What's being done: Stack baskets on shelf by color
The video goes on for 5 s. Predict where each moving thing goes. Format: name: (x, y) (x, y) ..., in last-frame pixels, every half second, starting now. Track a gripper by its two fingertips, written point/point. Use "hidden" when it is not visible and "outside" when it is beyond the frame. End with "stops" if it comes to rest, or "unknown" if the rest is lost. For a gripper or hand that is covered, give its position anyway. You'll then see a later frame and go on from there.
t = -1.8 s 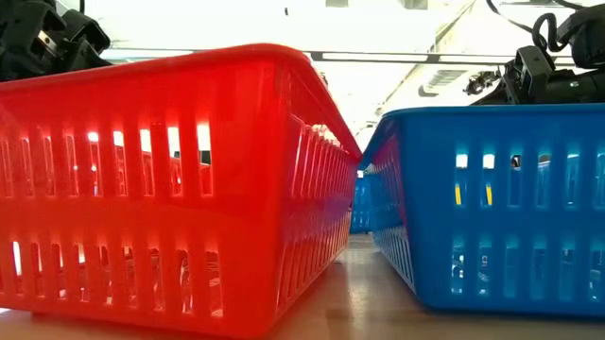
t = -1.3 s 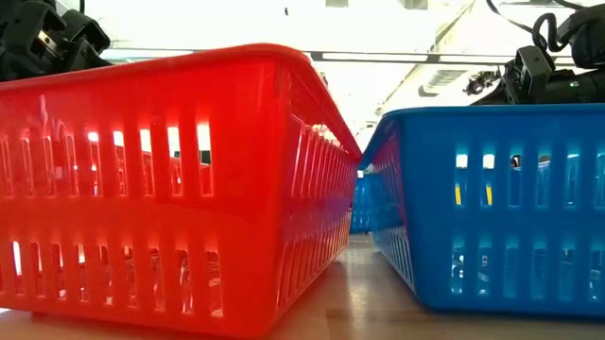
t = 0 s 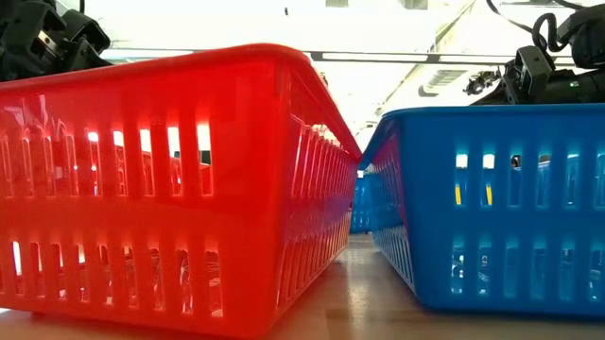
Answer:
robot's right gripper: (454, 119)/(454, 131) (454, 119)/(454, 131) (453, 117)/(454, 130) (453, 85)/(451, 103) (468, 12)/(462, 33) outside/(457, 6) outside outside outside outside outside

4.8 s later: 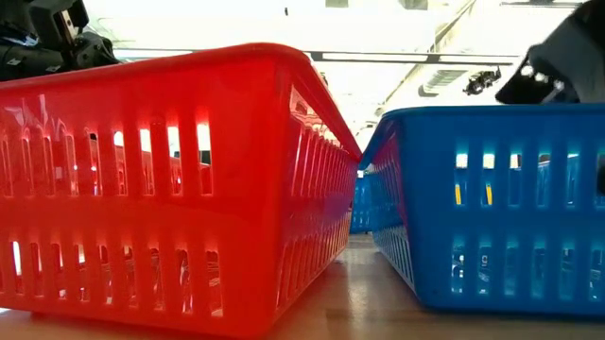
blue plastic basket: (501, 208) (509, 207) (524, 149) (516, 109) (421, 45) (383, 39) (377, 84) (376, 135) (376, 156) (375, 168) (375, 173)
robot's right gripper: outside outside outside outside outside (395, 10)/(395, 10) (384, 80)/(384, 80) (382, 136)/(382, 136) (383, 153)/(383, 153) (384, 166)/(384, 166) (386, 169)/(386, 169)

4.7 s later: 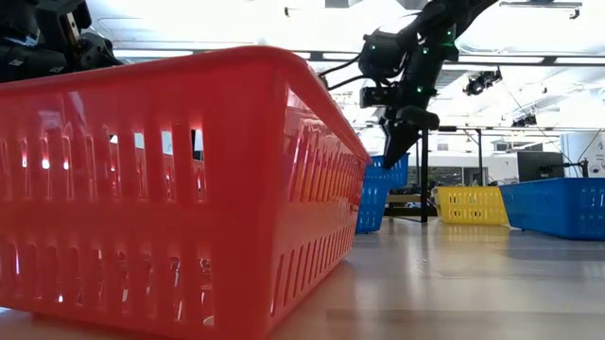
robot's left gripper: (155, 86)/(153, 72) (155, 86)/(153, 72) (156, 86)/(153, 71) (157, 87)/(155, 72) (159, 83)/(157, 62) (162, 13)/outside (177, 13)/outside (152, 60)/(150, 41) (114, 99)/(106, 84) (95, 151)/(86, 143) (83, 179)/(80, 178)
robot's right gripper: (385, 169)/(385, 169) (386, 169)/(385, 169) (388, 170)/(386, 169) (386, 162)/(384, 161) (391, 146)/(389, 146) (376, 124)/(375, 125) (373, 114)/(373, 115) stops

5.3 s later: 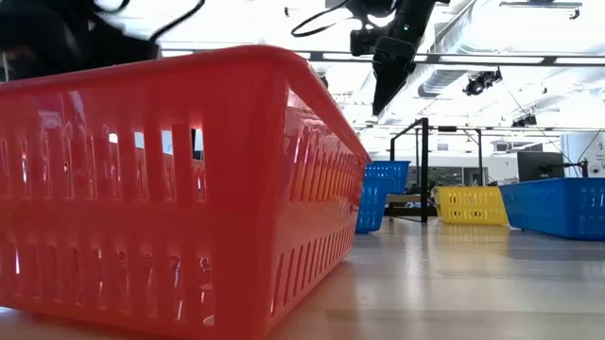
red plastic basket: (123, 196) (156, 118) (206, 96) hidden hidden hidden hidden hidden hidden hidden hidden
robot's left gripper: (86, 160)/(85, 160) (143, 65)/(143, 65) (203, 77)/(203, 77) (225, 104)/(225, 104) (230, 118)/(230, 118) (229, 148)/(229, 148) (225, 158)/(225, 158) (226, 158)/(223, 159) (229, 149)/(224, 150) (240, 126)/(237, 126) (266, 94)/(264, 94)
robot's right gripper: (374, 113)/(375, 114) (374, 112)/(375, 114) (373, 111)/(374, 112) (374, 112)/(377, 113) (373, 112)/(377, 113) (373, 112)/(377, 113) (373, 111)/(377, 113) (372, 111)/(377, 113) (372, 111)/(377, 113) (386, 113)/(391, 114) (411, 114)/(415, 114)

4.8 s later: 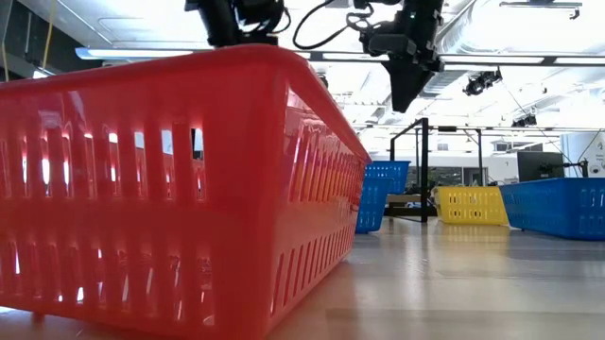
yellow plastic basket: (474, 205) (474, 205) (474, 205) (474, 205) (474, 205) (474, 205) (477, 183) (481, 155) (476, 123) (430, 83) (378, 73)
robot's left gripper: (256, 106)/(254, 106) (273, 87)/(273, 86) (273, 87)/(274, 86) (272, 87)/(275, 85) (272, 87)/(275, 85) (272, 87)/(275, 85) (272, 87)/(275, 85) (272, 87)/(275, 85) (273, 87)/(275, 85) (264, 85)/(267, 83) (235, 80)/(236, 76)
robot's right gripper: (396, 112)/(401, 113) (436, 110)/(438, 110) (461, 107)/(462, 111) (466, 153)/(465, 153) (464, 170)/(464, 169) (469, 198)/(468, 196) (471, 197)/(471, 197) (478, 167)/(478, 167) (457, 119)/(457, 119) (412, 78)/(412, 78) (363, 66)/(363, 66)

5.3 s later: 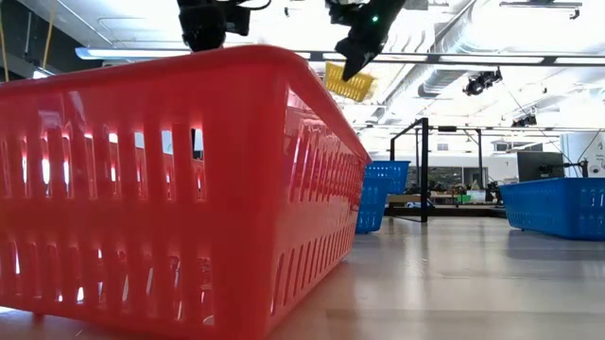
yellow plastic basket: (348, 82) (327, 104) hidden hidden hidden hidden hidden hidden hidden hidden hidden
robot's left gripper: (216, 80)/(216, 76) (200, 87)/(199, 82) (179, 97)/(179, 92) (176, 96)/(176, 90) (176, 96)/(176, 90) (177, 96)/(176, 90) (176, 101)/(174, 95) (154, 135)/(147, 131) (152, 149)/(145, 149) (144, 173)/(136, 177) (138, 183)/(135, 185)
robot's right gripper: (342, 81)/(342, 81) (313, 111)/(313, 111) (305, 145)/(305, 145) (307, 165)/(307, 165) (306, 165)/(306, 165) (304, 156)/(306, 155) (312, 139)/(316, 139) (323, 100)/(327, 99) (340, 73)/(343, 72) stops

